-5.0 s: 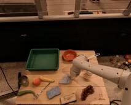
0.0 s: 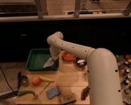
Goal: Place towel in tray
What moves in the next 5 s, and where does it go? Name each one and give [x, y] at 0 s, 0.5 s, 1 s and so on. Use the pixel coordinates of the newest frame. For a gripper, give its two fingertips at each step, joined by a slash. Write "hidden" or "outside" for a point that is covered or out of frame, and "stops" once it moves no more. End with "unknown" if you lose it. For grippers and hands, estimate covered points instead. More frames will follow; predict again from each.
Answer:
small gray towel: [49, 63] [49, 63] [49, 63] [48, 63] [48, 63] [48, 63] [47, 64] [47, 64] stops
robot's right gripper: [54, 61]/[53, 60] [53, 61]/[52, 60] [52, 61]/[51, 61] [51, 61]/[51, 61] [51, 62]/[50, 61] [51, 62]/[50, 61] [50, 62]/[50, 61] [50, 62]/[49, 61] stops

